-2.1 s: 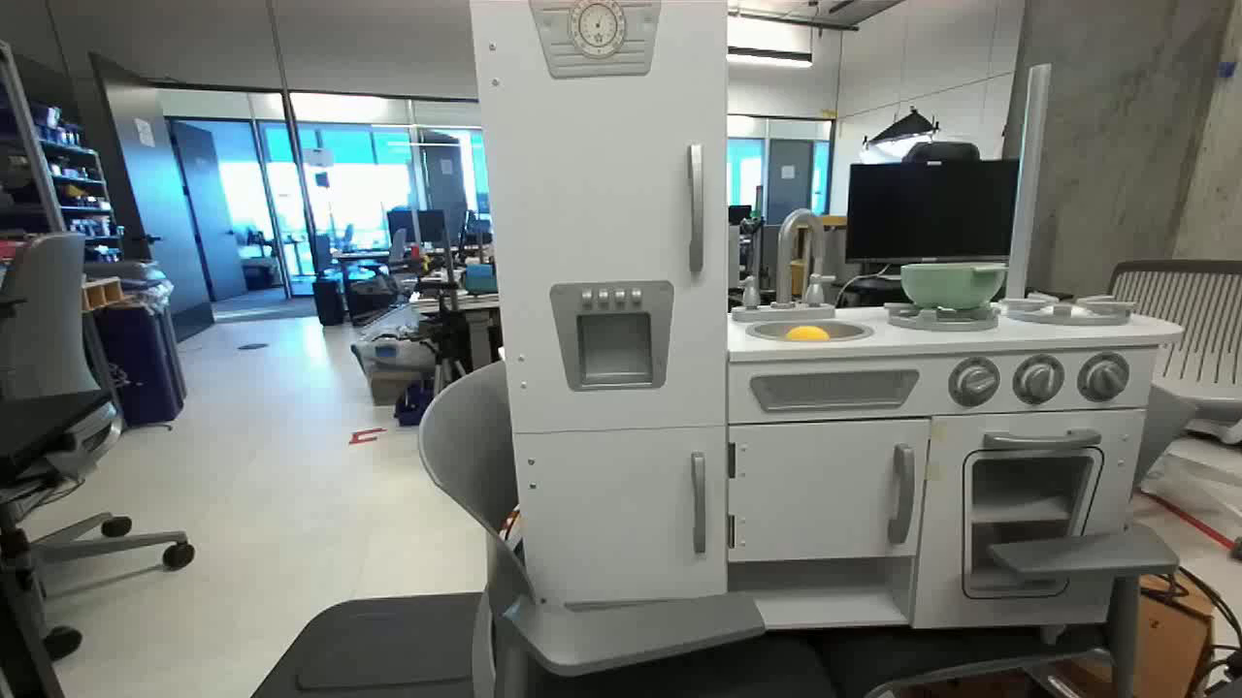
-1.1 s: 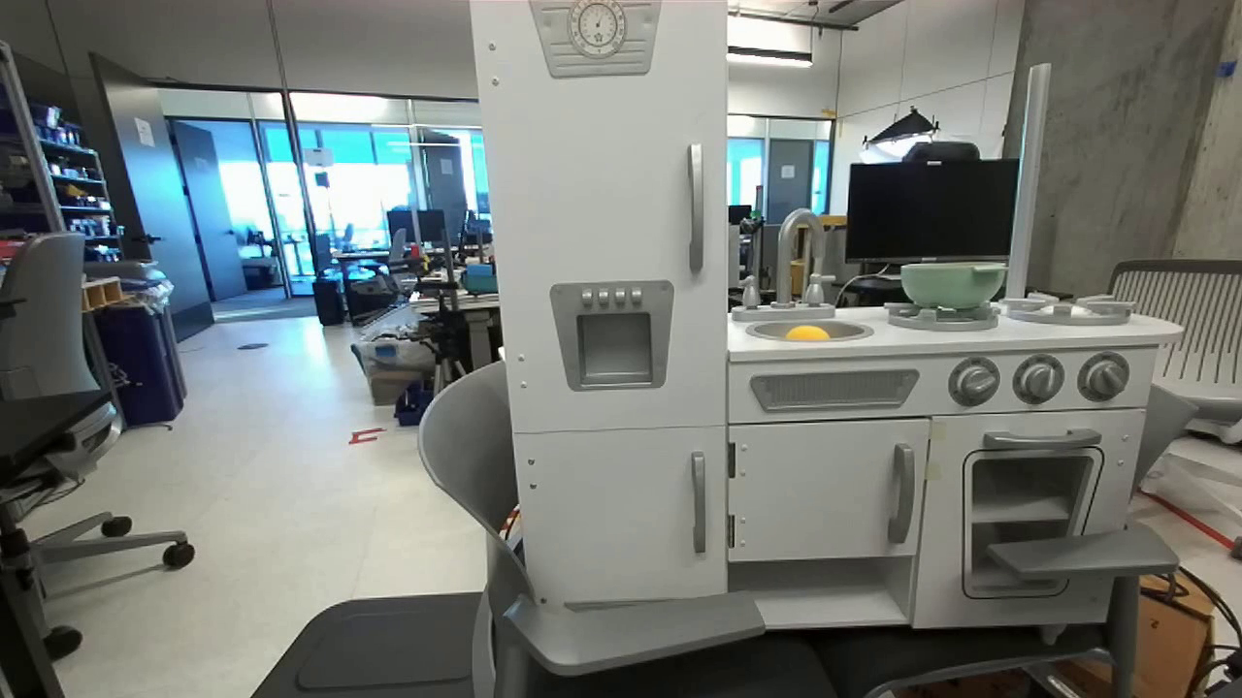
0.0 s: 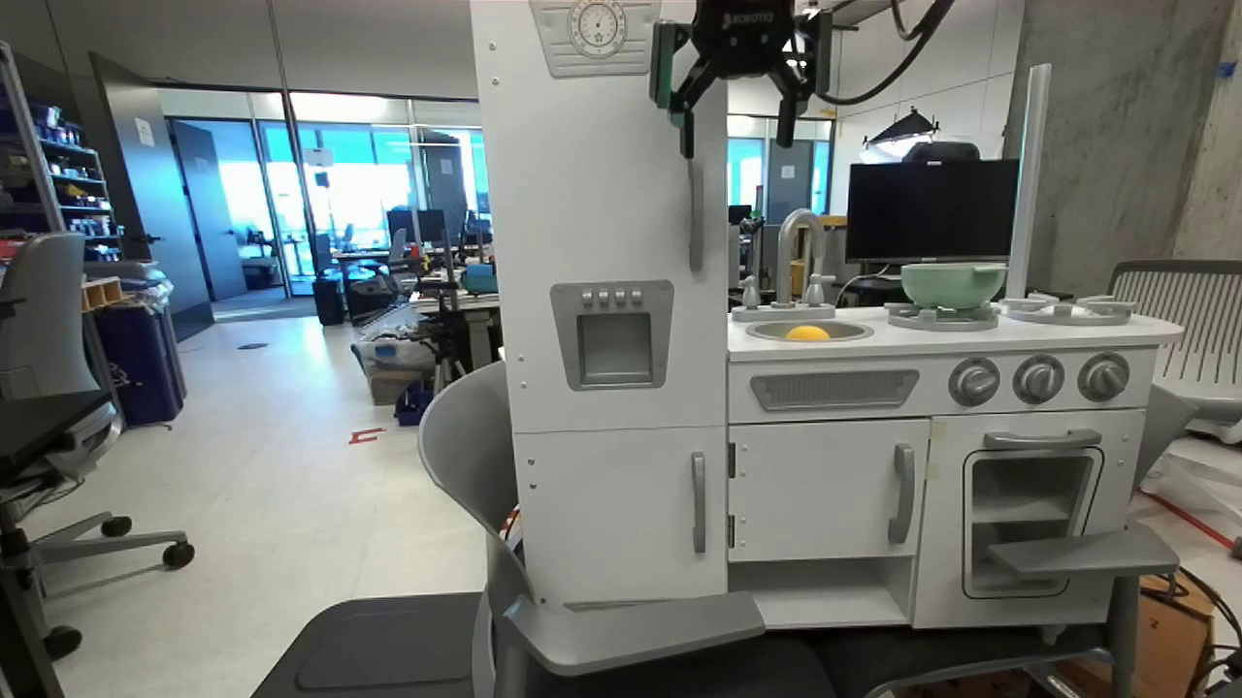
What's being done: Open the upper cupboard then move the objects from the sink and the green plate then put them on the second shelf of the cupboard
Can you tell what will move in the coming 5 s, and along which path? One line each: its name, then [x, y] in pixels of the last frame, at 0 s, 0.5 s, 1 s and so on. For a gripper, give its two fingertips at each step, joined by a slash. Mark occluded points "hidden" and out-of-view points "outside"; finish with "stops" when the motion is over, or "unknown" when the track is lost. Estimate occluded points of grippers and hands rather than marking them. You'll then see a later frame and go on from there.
white cupboard door with dispenser: [605, 209] [605, 209] [605, 209] [605, 209] [604, 210] [602, 212] [596, 215] [565, 232] [485, 244] [360, 237] [331, 228]
gripper: [782, 145]/[693, 156] [742, 167]/[659, 178] [740, 178]/[659, 190] [722, 191]/[667, 199] [706, 201]/[692, 203] [705, 201]/[690, 203] [690, 200]/[674, 202] [630, 215]/[597, 218] [577, 273]/[377, 332] outside [979, 6]/[872, 45]

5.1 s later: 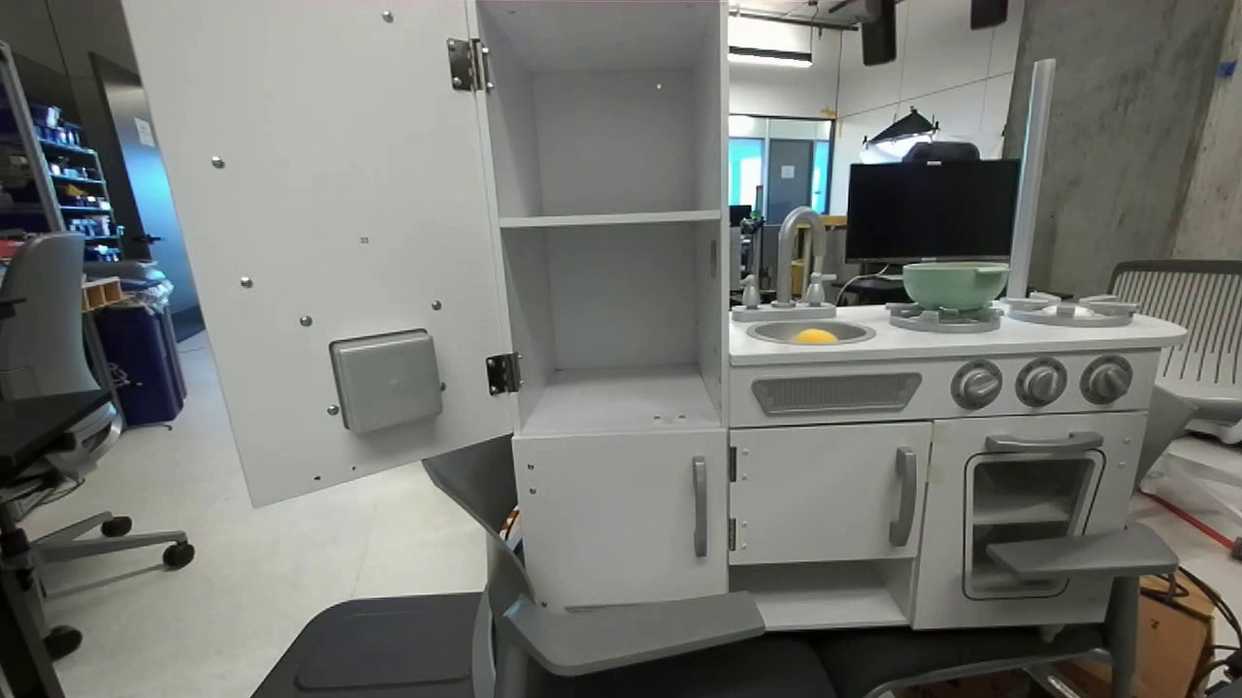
yellow toy fruit: [815, 341] [815, 341] [815, 341] [815, 341] [815, 341] [815, 341] [815, 341] [815, 341] [813, 341] [818, 340] [864, 284]
gripper: [986, 27]/[887, 63] [975, 136]/[916, 162] [924, 211]/[872, 236] [916, 236]/[867, 256] [873, 275]/[827, 293] [846, 297]/[806, 315] [846, 320]/[812, 339] [839, 335]/[807, 353] [828, 350]/[801, 368] [822, 355]/[810, 363] [865, 291]/[858, 296]

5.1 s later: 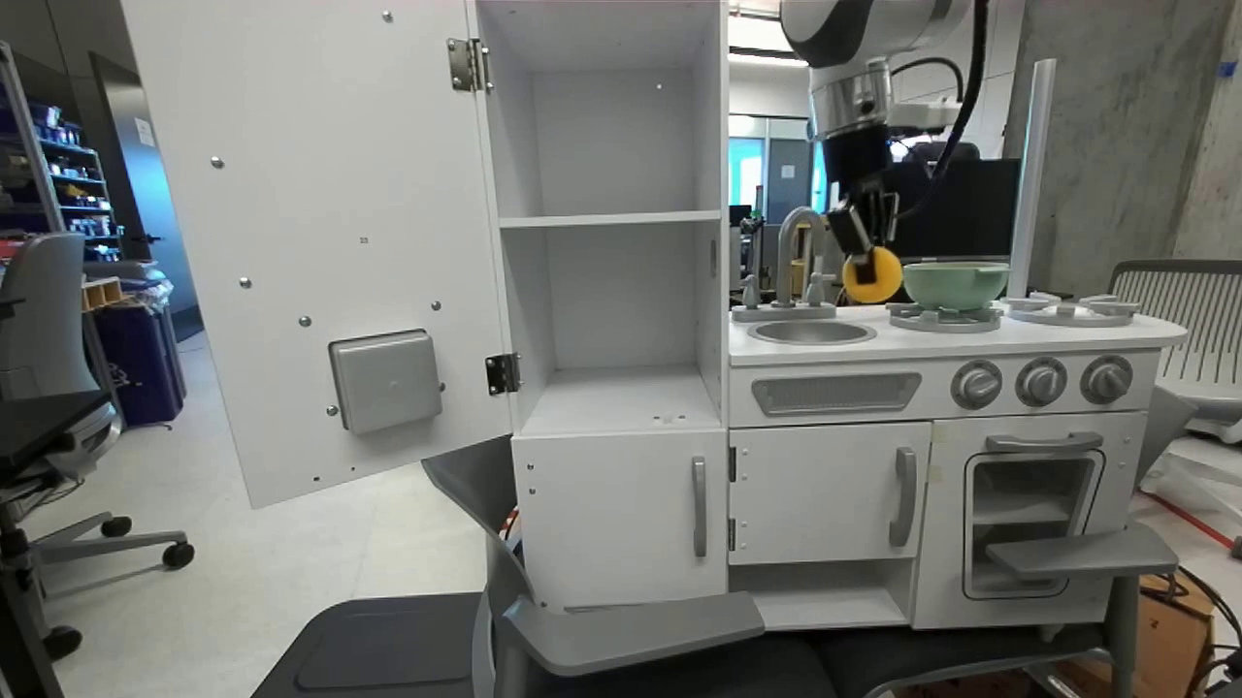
yellow toy fruit: [871, 275] [930, 221] [845, 181] [750, 142] [664, 110] [640, 123] [637, 169] [635, 181] stops
gripper: [877, 279]/[870, 283] [938, 224]/[936, 227] [898, 219]/[898, 224] [773, 113]/[762, 117] [668, 116]/[649, 120] [647, 125]/[630, 129] [643, 167]/[627, 173] [656, 169]/[610, 188] [668, 150]/[603, 176] [652, 127]/[583, 152] [687, 108]/[615, 139]

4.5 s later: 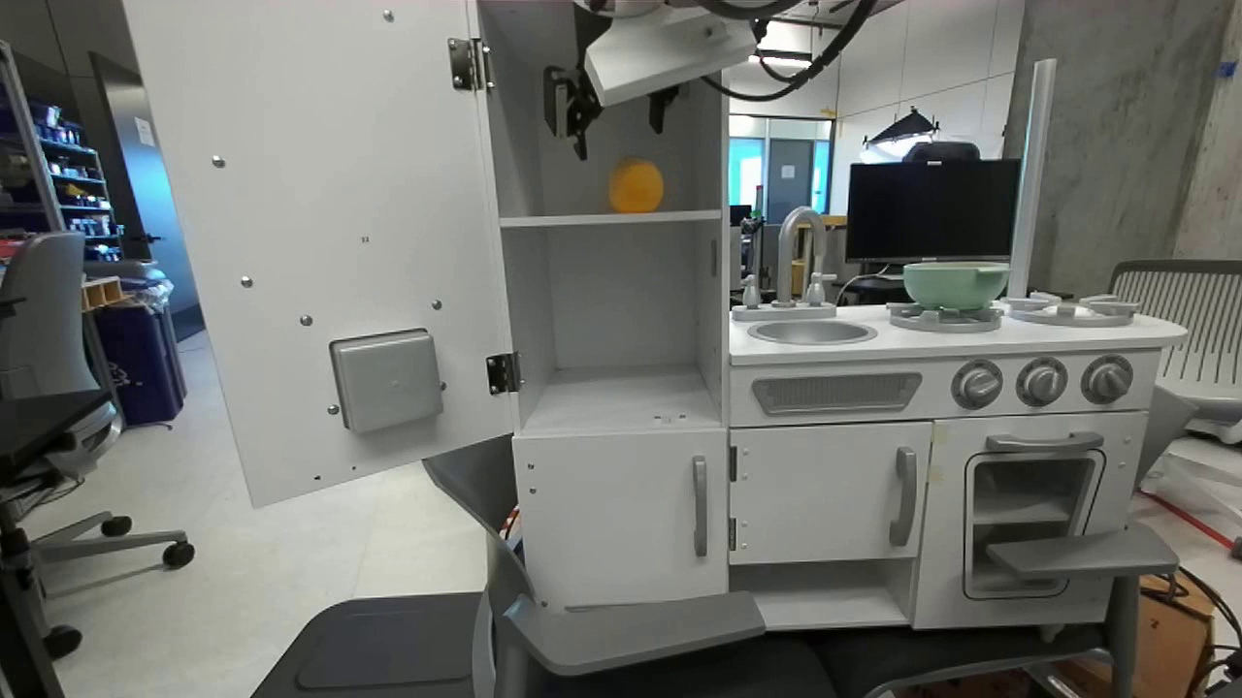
gripper: [652, 129]/[584, 154] [682, 111]/[610, 141] [860, 93]/[792, 131] [1086, 82]/[1015, 107] [1061, 161]/[987, 174] [1021, 197]/[950, 207] [1020, 220]/[951, 231] [999, 241]/[933, 252] [997, 253]/[932, 264] [994, 264]/[930, 275] [984, 260]/[921, 270]

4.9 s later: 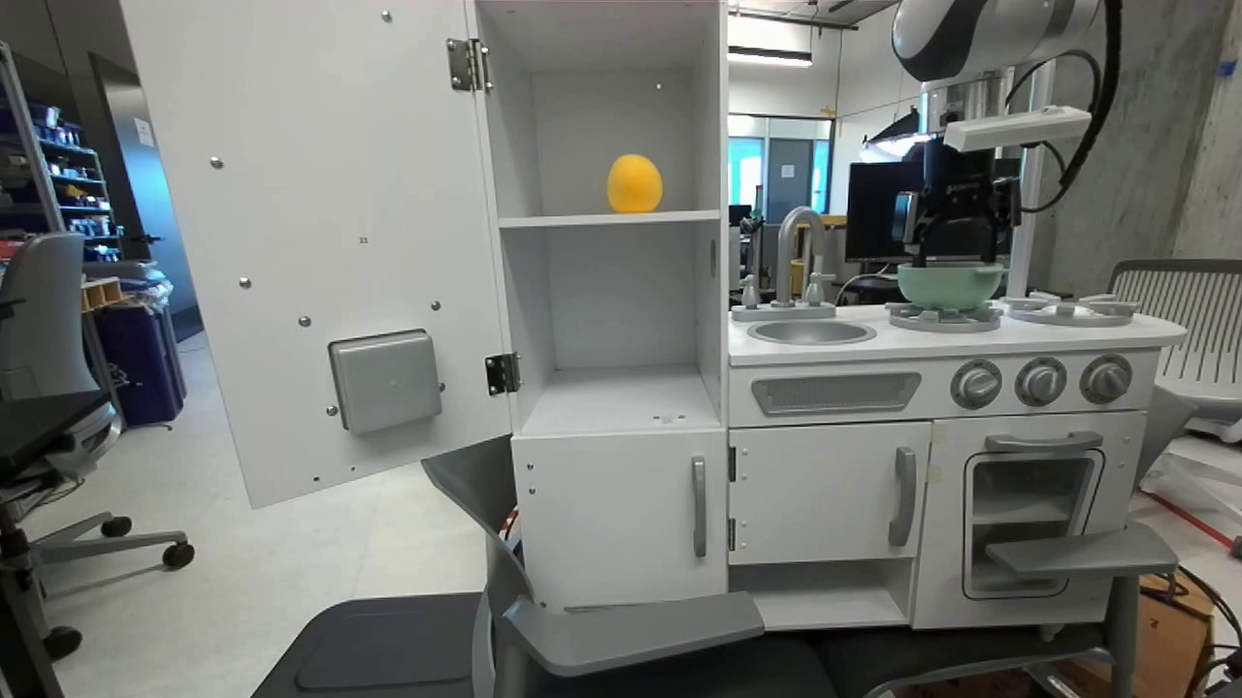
orange and white toy sushi: hidden hidden hidden hidden hidden hidden hidden hidden [951, 241] [937, 175] [877, 155]
gripper: [988, 262]/[925, 272] [973, 259]/[911, 269] [975, 262]/[912, 273] [973, 269]/[911, 280] [968, 279]/[907, 290] [959, 279]/[905, 289] [936, 294]/[915, 297] [952, 288]/[931, 292] [965, 252]/[944, 256] [943, 183]/[925, 187] [879, 167]/[863, 172]

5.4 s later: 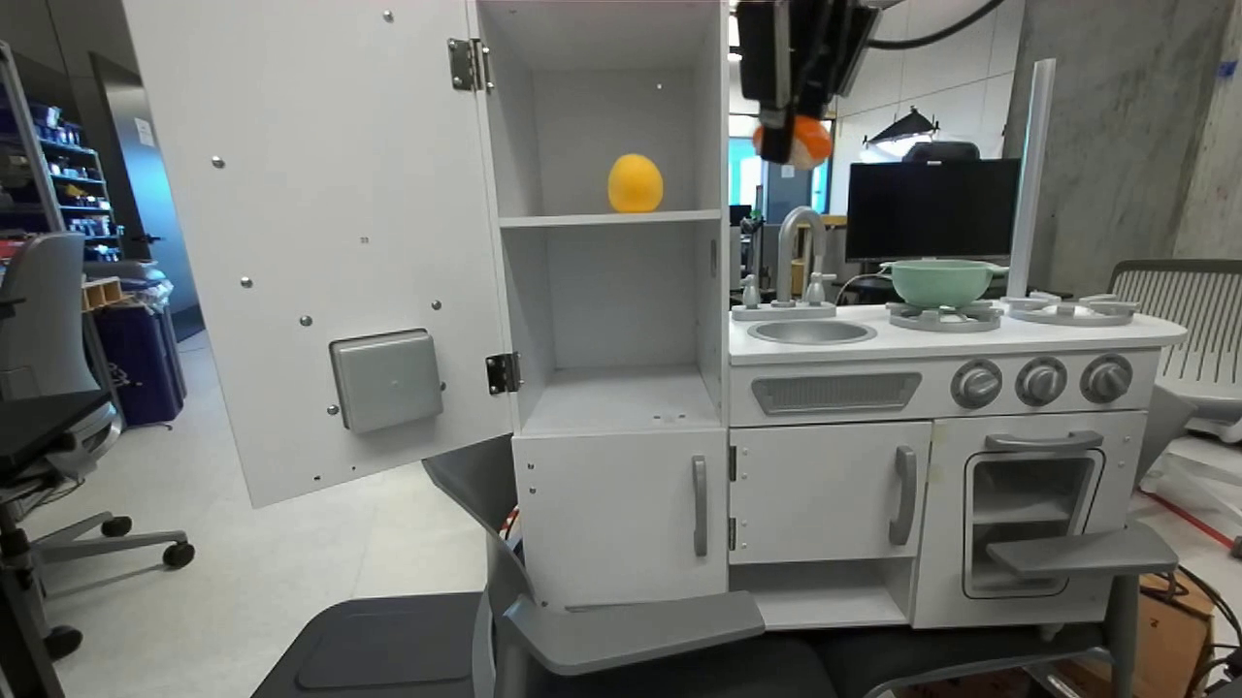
orange and white toy sushi: [792, 142] [714, 120] [648, 114] [618, 149] [592, 178] [587, 184] [584, 192] [586, 204] stops
gripper: [797, 157]/[776, 162] [716, 133]/[688, 139] [654, 122]/[625, 127] [608, 168]/[582, 174] [602, 183]/[578, 188] [595, 187]/[572, 192] [601, 191]/[564, 201] [611, 183]/[545, 202] [609, 167]/[539, 188] [649, 140]/[577, 164] [774, 139]/[722, 158]

